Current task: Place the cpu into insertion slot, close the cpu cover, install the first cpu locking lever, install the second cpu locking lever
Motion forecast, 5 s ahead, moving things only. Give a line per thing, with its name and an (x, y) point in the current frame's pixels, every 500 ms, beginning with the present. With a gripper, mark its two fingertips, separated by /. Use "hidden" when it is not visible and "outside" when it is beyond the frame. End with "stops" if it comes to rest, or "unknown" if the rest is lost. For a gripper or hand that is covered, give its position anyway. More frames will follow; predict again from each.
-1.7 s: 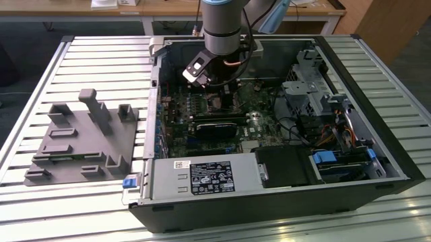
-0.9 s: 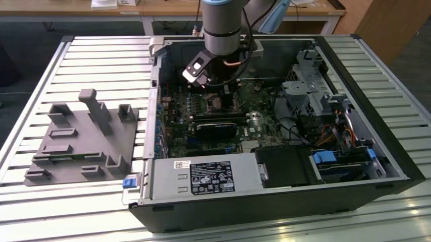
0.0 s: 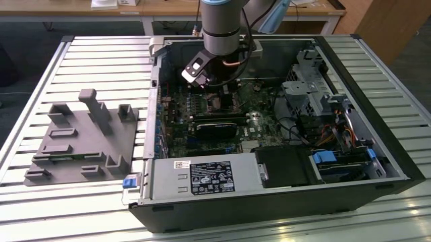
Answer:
gripper: (224, 113)/(221, 100) (224, 113)/(221, 99) (223, 112)/(221, 99) (223, 112)/(221, 98) (223, 112)/(221, 98) (223, 111)/(221, 98) (223, 110)/(222, 97) (224, 109)/(222, 97) (223, 107)/(223, 101) stops

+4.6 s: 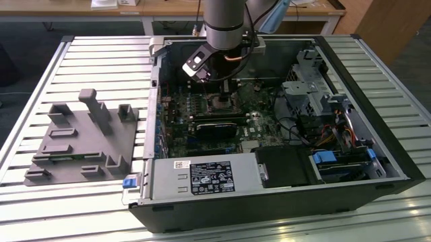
gripper: (223, 104)/(223, 103) (223, 104)/(223, 104) (223, 103)/(223, 103) (223, 103)/(223, 103) (223, 103)/(223, 103) (223, 102)/(223, 101) (223, 100)/(223, 100) (224, 97)/(224, 97) (223, 95)/(223, 94) stops

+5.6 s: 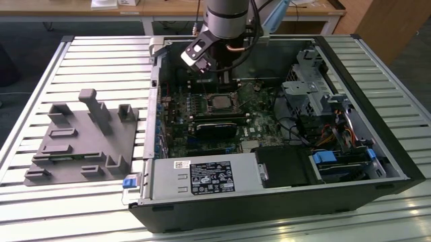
gripper: (222, 95)/(222, 95) (223, 96)/(223, 95) (223, 94)/(223, 94) (223, 92)/(223, 92) (227, 92)/(227, 92) (232, 92)/(232, 91) (232, 90)/(232, 90) (233, 89)/(233, 89) (236, 89)/(236, 89) (237, 89)/(237, 89) (241, 89)/(241, 89)

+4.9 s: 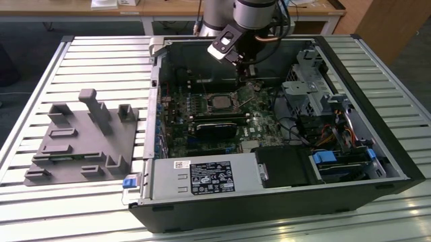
gripper: (240, 89)/(240, 89) (243, 89)/(243, 89) (244, 89)/(244, 89) (247, 89)/(247, 89) (250, 89)/(250, 89) (251, 89)/(251, 89) (253, 89)/(253, 89) (254, 89)/(254, 89) (256, 89)/(256, 89) stops

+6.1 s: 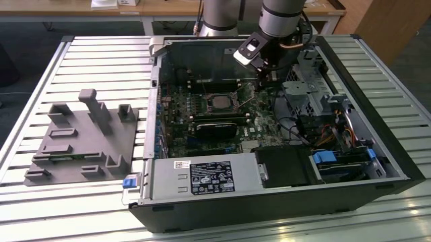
gripper: (259, 92)/(258, 92) (258, 93)/(258, 93) (256, 93)/(256, 93) (256, 93)/(256, 93) (255, 93)/(255, 93) (254, 93)/(254, 93) (252, 93)/(252, 93) (249, 93)/(249, 93) (248, 94)/(247, 93) (246, 94)/(246, 94) (244, 94)/(244, 94)

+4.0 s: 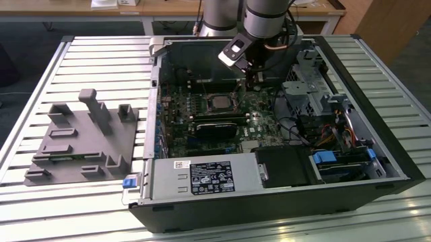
metal CPU cover: (240, 92) (239, 92) (238, 91) (236, 91) (235, 91) (228, 96) (222, 101) stops
gripper: (248, 94)/(247, 93) (246, 94)/(246, 94) (244, 94)/(244, 94) (242, 94)/(242, 94) (241, 94)/(241, 94) (240, 95)/(240, 94) (240, 95)/(240, 95) (238, 96)/(238, 96) (236, 96)/(236, 96) (233, 96)/(233, 96) (230, 97)/(230, 96)

